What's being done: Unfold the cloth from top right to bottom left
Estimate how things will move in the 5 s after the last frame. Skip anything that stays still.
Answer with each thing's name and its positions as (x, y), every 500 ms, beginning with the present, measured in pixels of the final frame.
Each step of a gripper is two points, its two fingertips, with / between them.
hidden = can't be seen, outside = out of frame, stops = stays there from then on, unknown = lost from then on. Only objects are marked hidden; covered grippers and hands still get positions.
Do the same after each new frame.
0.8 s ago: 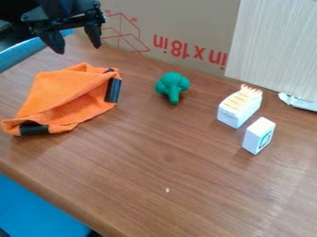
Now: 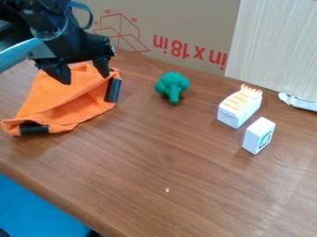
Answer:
orange cloth: (65, 99) (65, 99) (65, 99) (66, 98) (68, 97) (72, 97) (71, 95) (67, 93) (54, 96) (53, 100) (55, 100)
black robot gripper: (68, 84)/(106, 77) (82, 88)/(113, 80) (96, 92)/(119, 83) (105, 96)/(122, 88) (112, 99)/(122, 95) (114, 95)/(120, 92) (105, 75)/(110, 73) (92, 58)/(97, 56) (48, 55)/(52, 54) (11, 58)/(16, 57) outside

